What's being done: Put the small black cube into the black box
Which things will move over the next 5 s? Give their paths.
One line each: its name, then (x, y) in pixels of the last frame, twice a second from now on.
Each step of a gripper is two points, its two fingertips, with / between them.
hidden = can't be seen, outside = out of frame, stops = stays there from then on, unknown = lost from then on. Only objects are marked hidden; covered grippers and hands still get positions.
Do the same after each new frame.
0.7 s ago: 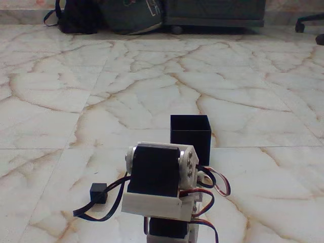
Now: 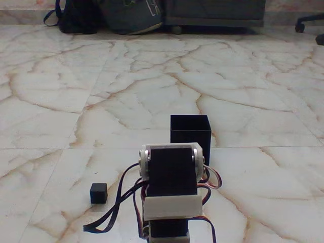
small black cube: (99, 193) (99, 193) (99, 193) (101, 181) (105, 165) hidden hidden hidden hidden hidden hidden
gripper: outside (136, 197)/(134, 196) (103, 185)/(100, 185) (103, 197)/(100, 197) (111, 209)/(109, 209) (144, 123)/(142, 123) (195, 116)/(193, 116) (193, 108)/(191, 108) (188, 109)/(185, 109) (179, 118)/(176, 117) (180, 161)/(176, 161)

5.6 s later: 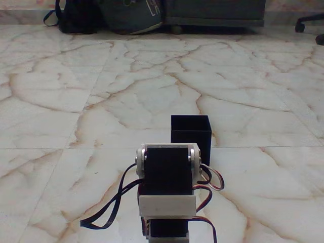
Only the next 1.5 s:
gripper: (176, 233)/(172, 233) outside stops

